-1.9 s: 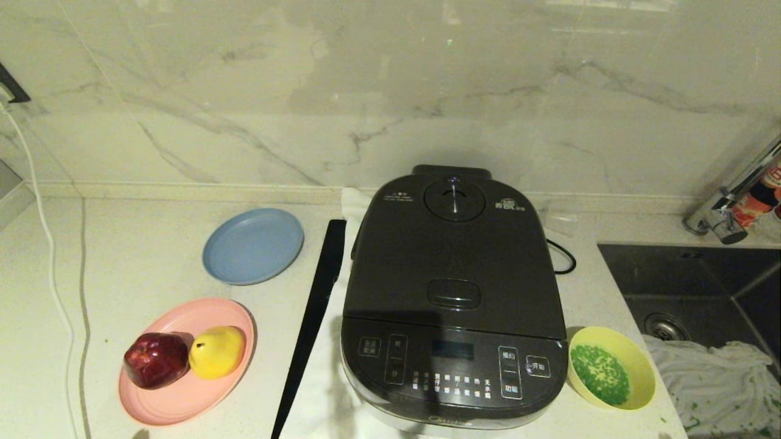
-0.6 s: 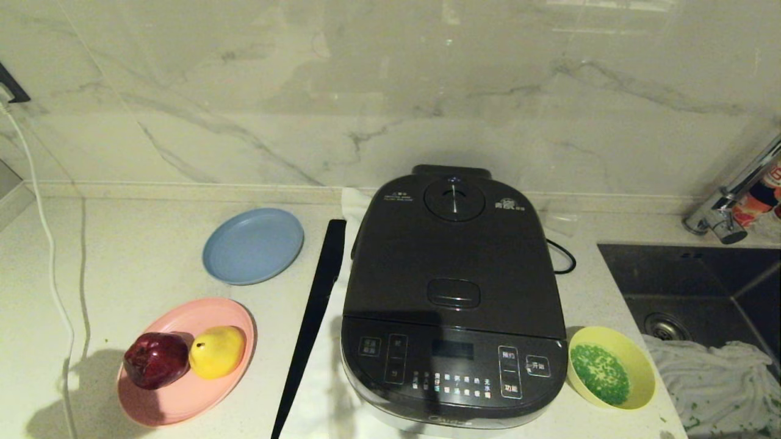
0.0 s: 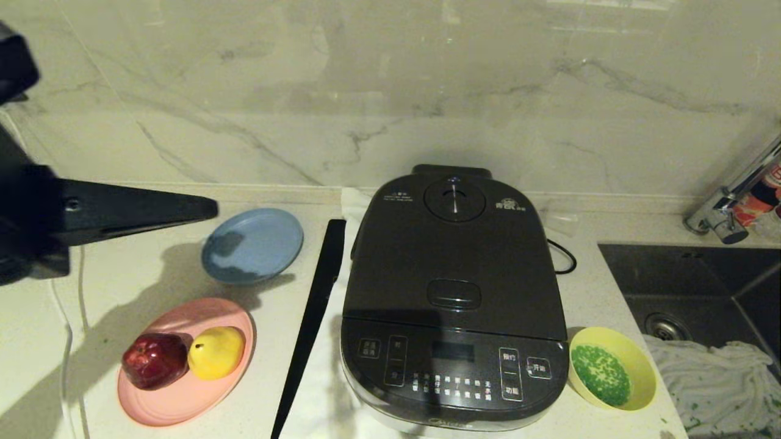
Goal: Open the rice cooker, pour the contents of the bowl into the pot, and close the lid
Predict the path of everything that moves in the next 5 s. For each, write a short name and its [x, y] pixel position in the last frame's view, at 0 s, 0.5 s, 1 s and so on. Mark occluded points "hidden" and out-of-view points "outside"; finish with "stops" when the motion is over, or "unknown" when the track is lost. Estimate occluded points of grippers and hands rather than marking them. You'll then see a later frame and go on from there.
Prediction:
black rice cooker lid: [454, 256] [454, 256] [454, 256] [454, 256] [454, 256] [454, 256] [454, 256] [459, 251] [470, 226] [476, 177] [481, 128]
robot's left gripper: [174, 208] [374, 248] [427, 273] [434, 281] [435, 270] [436, 274] [425, 294] [422, 282] [408, 221] [336, 89] [302, 207]

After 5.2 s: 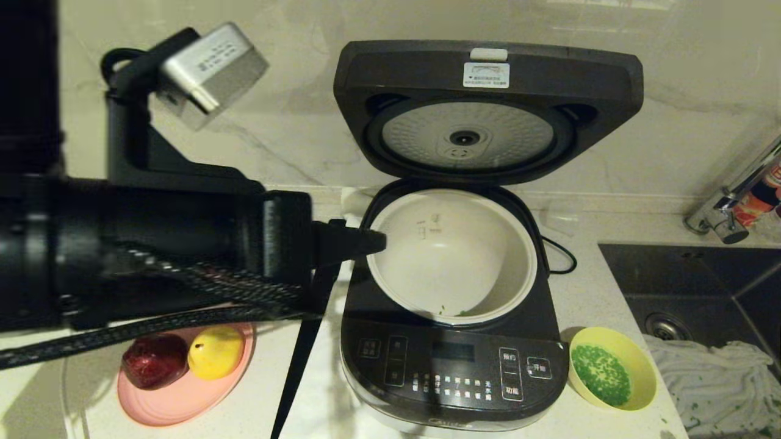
black rice cooker lid: [483, 109] [483, 107] [483, 99] [481, 84] stops
robot's left gripper: [354, 239] [438, 151] [466, 122] [466, 97] [465, 93] [456, 91] [364, 108] [70, 201] outside outside outside

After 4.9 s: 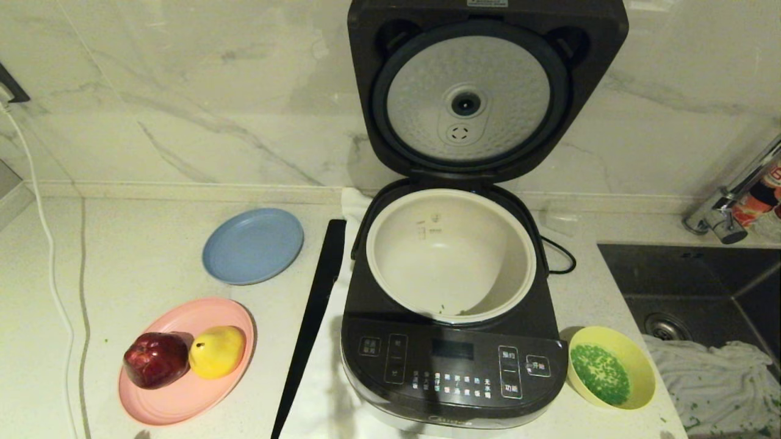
robot's right gripper: outside outside outside outside outside outside outside [738, 206] [732, 193] [726, 187] [716, 185]

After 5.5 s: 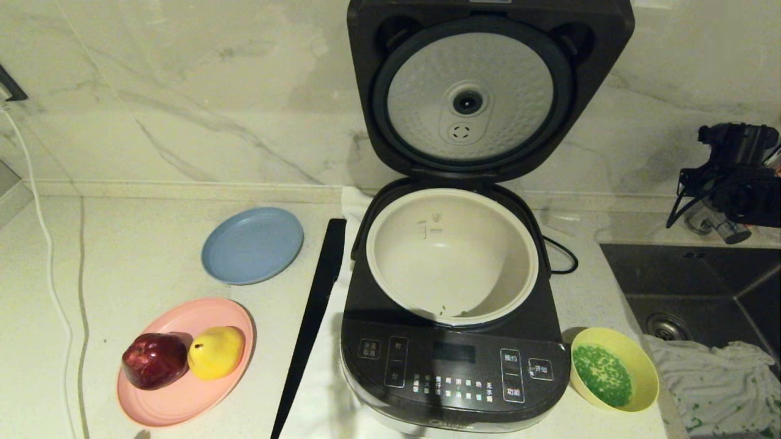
robot's right gripper: [708, 180] [719, 180] [720, 183] [716, 191] [717, 199] [722, 207] [724, 212] [720, 194] [676, 252] [687, 320] [688, 360]

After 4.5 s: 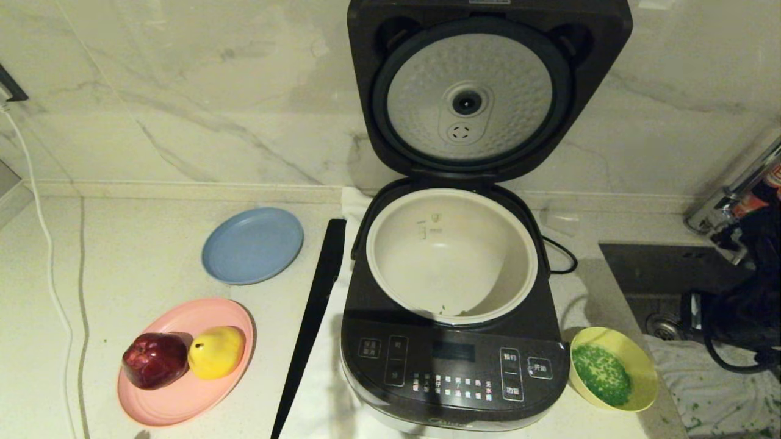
yellow bowl with green and white grains: [613, 368] [613, 368] [613, 368] [613, 368] [613, 368] [615, 369] [621, 370] [628, 365] [690, 338] [756, 310] [780, 300]
robot's right gripper: [687, 323] [688, 361] [672, 373] [660, 375] [653, 380] [653, 382] [653, 382] [660, 377] [712, 352] outside outside

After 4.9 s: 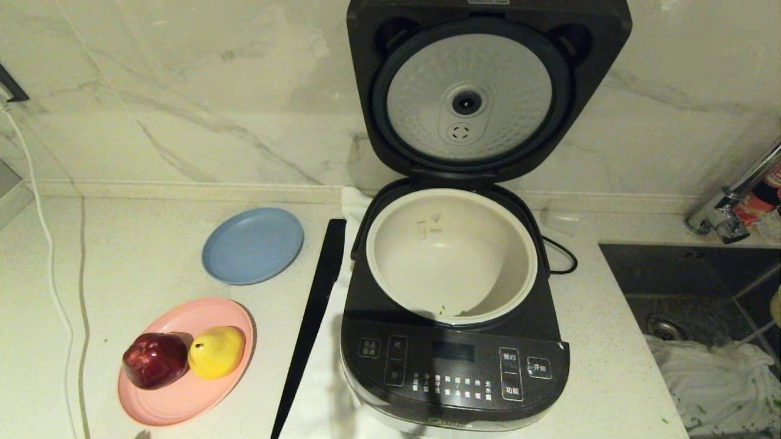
yellow bowl with green and white grains: [780, 300] hidden hidden hidden hidden [758, 288] [696, 277] [650, 264] [596, 232] [516, 212] [477, 210]
robot's right gripper: outside outside outside outside outside outside [731, 292] [687, 270] [633, 235] [551, 215] [512, 212]

